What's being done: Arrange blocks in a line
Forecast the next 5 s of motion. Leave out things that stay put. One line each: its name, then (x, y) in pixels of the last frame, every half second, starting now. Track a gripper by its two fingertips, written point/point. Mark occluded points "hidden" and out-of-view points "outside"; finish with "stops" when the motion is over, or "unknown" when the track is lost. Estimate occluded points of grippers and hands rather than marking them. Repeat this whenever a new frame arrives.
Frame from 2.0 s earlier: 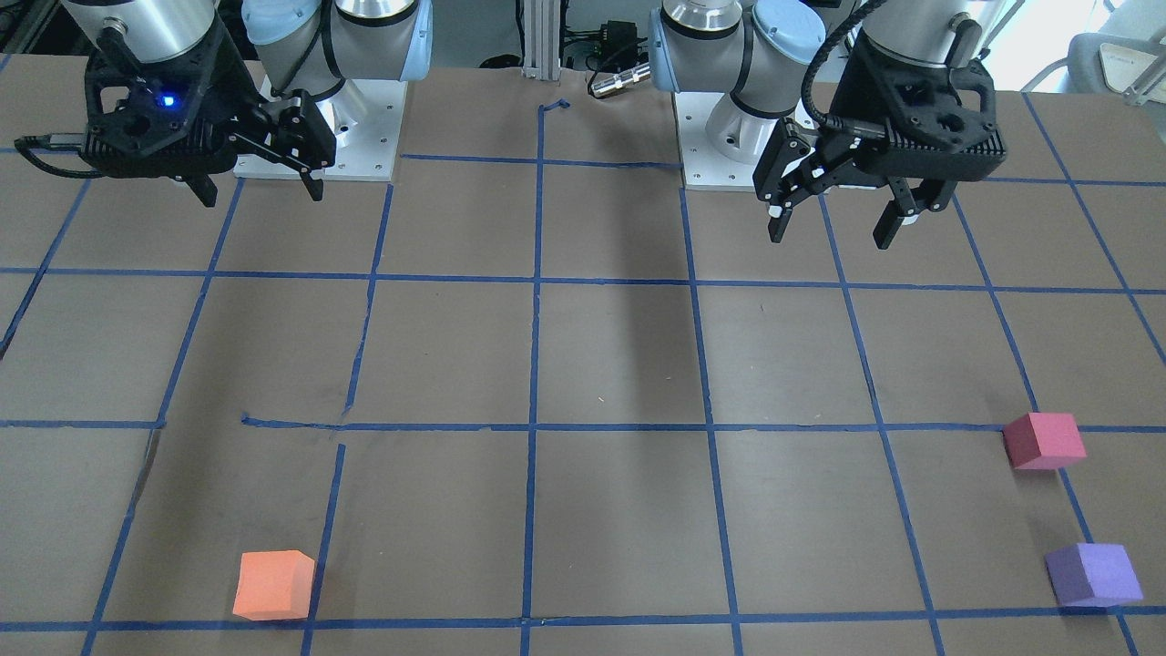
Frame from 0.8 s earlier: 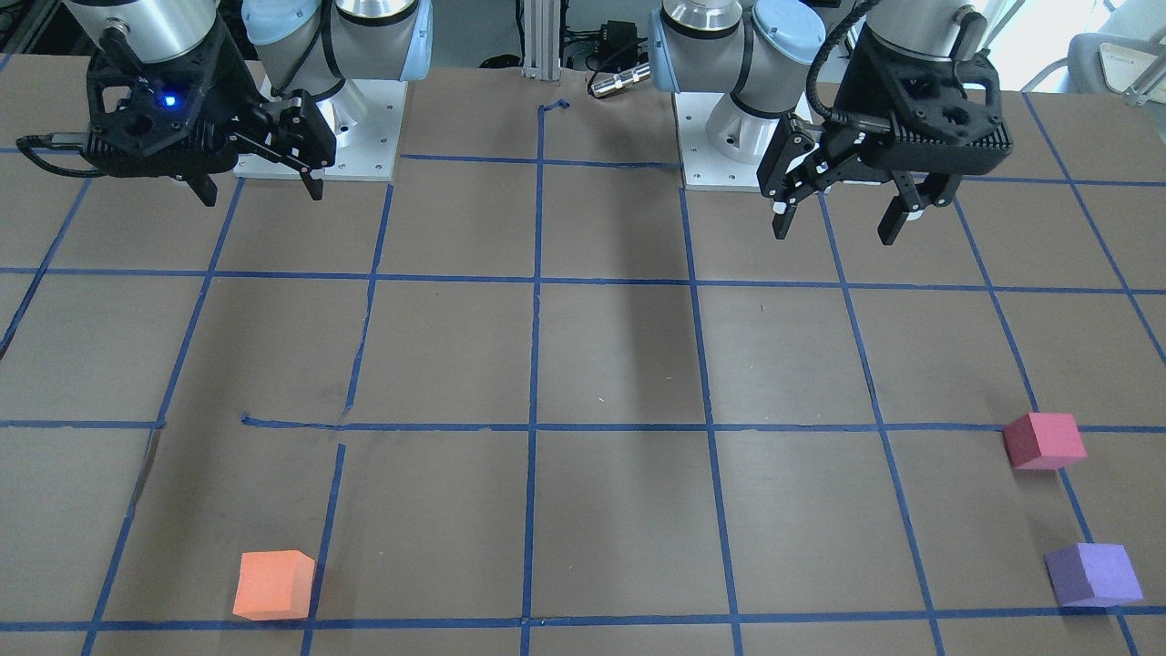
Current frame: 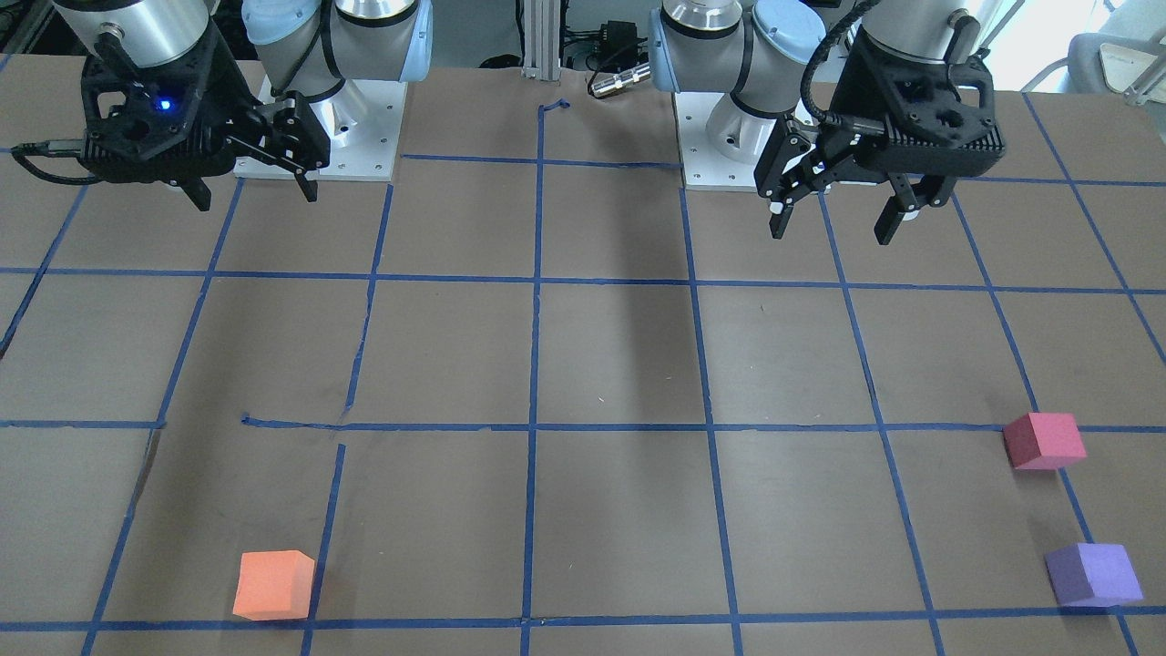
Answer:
orange block: (275, 585) (275, 585) (275, 585) (275, 585) (275, 585) (275, 587) (274, 590) (299, 586) (413, 557) (527, 528) (560, 513)
robot's right gripper: (310, 196)/(212, 204) (297, 210)/(197, 217) (292, 324)/(191, 332) (292, 508)/(202, 515) (288, 562)/(204, 567) (300, 577)/(219, 583) (305, 579)/(234, 585) (310, 588)/(261, 593) (420, 556)/(373, 560) (568, 519)/(523, 520) (580, 503)/(538, 506)

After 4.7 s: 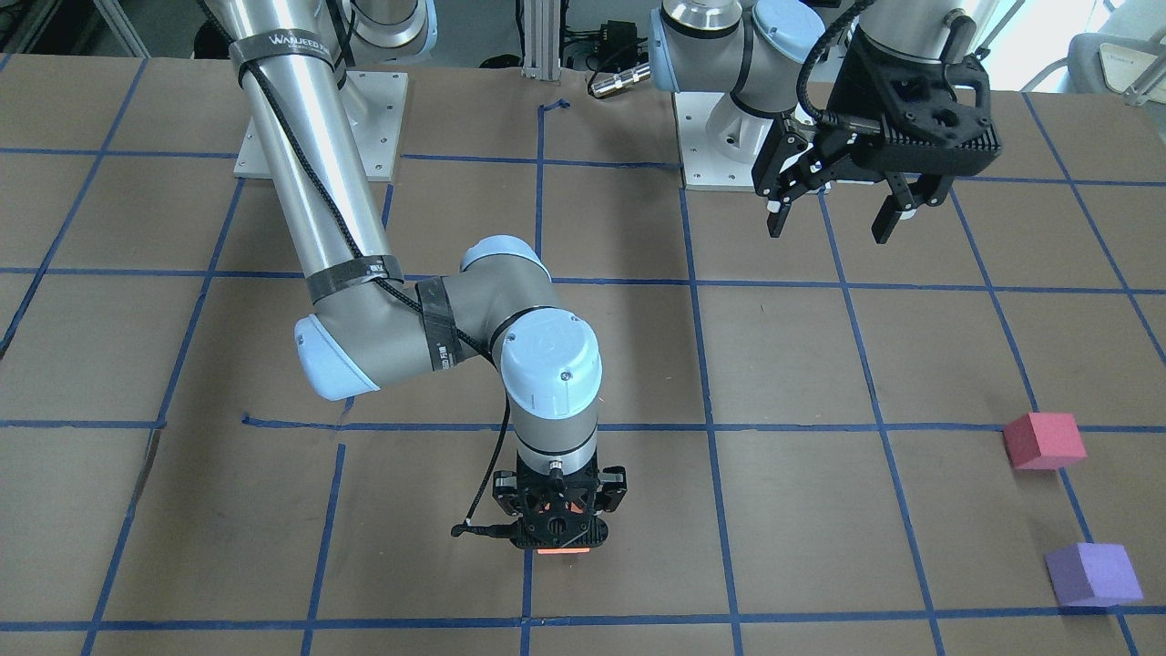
robot's left gripper: (871, 239)/(775, 234) (870, 238)/(775, 233) (870, 238)/(775, 233) (871, 238)/(775, 233) (877, 224)/(782, 222) (892, 225)/(796, 229) (838, 377)/(751, 384) (739, 518)/(659, 531) (635, 542)/(559, 558) (590, 507)/(516, 518) (590, 503)/(518, 515)
robot's right gripper: (582, 516)/(539, 517) (578, 501)/(536, 504) (577, 501)/(535, 504) (586, 497)/(514, 501) (481, 459)/(398, 465) (383, 312)/(290, 325) (360, 219)/(265, 230) (354, 208)/(260, 217) (348, 213)/(253, 221) (329, 226)/(231, 234) (327, 226)/(228, 234)

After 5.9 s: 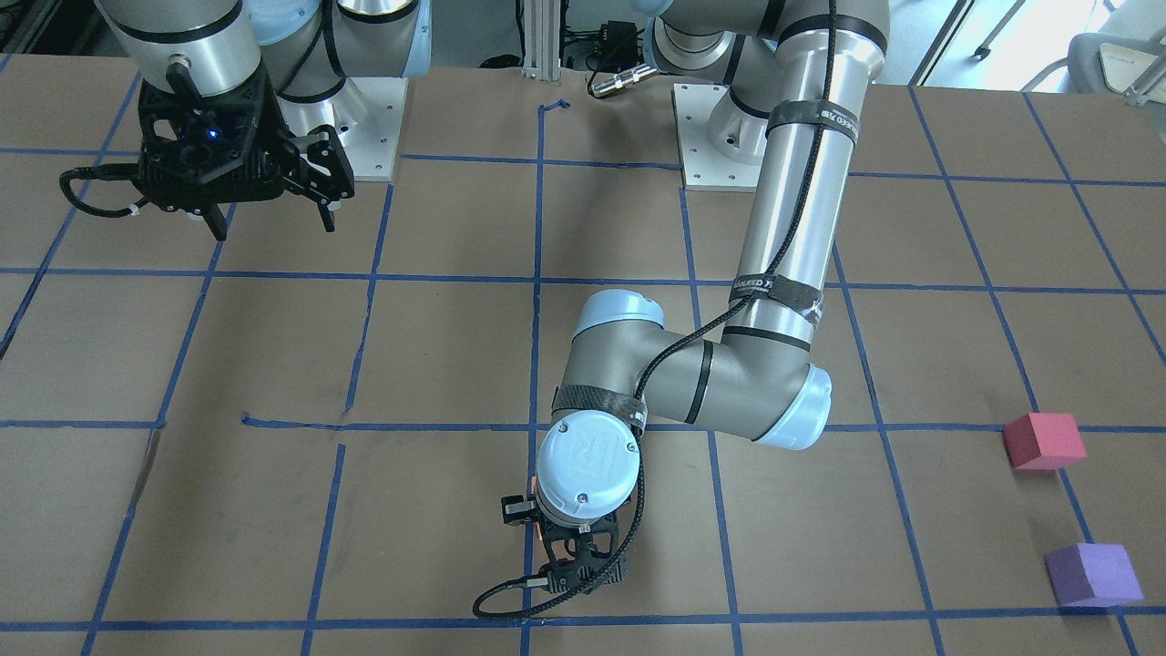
orange block: (557, 508) (709, 525) (860, 541) (978, 544) (1055, 529) (1114, 516) (1098, 510) (1085, 505) (1079, 507) stops
robot's left gripper: (581, 508)/(538, 515) (654, 536)/(613, 545) (843, 562)/(802, 572) (1016, 544)/(977, 546) (1116, 515)/(1076, 518) (1127, 523)/(1085, 524) (1111, 512)/(1071, 513) (1094, 513)/(1055, 513) (1076, 516)/(1038, 516) (1082, 516)/(1045, 515) (1086, 515)/(1049, 515)

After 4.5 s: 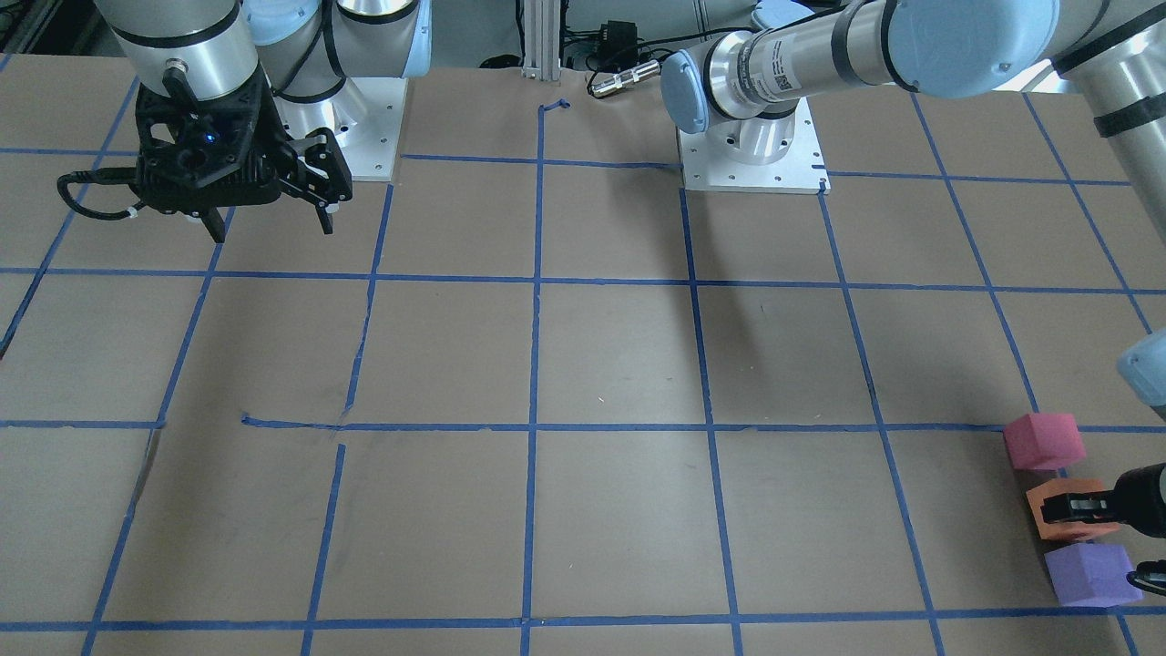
robot's left gripper: (1082, 515)/(1045, 515) (1086, 515)/(1049, 515) (1084, 515)/(1048, 515) (1082, 517)/(1046, 516) (1079, 518)/(1043, 517) (1083, 518)/(1036, 517) (1142, 517)/(1071, 515) outside/(1088, 452) (1142, 299)/(1046, 289) (970, 296)/(874, 287) (860, 272)/(769, 270)

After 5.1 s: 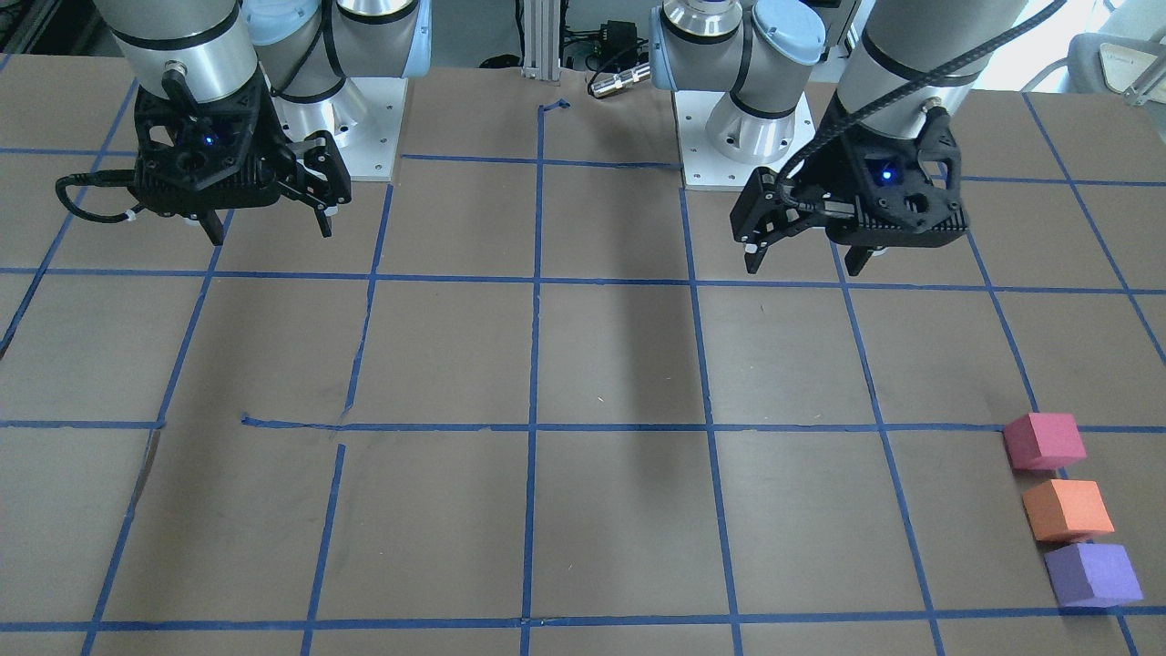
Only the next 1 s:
robot's left gripper: (848, 269)/(757, 267) (827, 255)/(736, 253) (827, 255)/(737, 253)

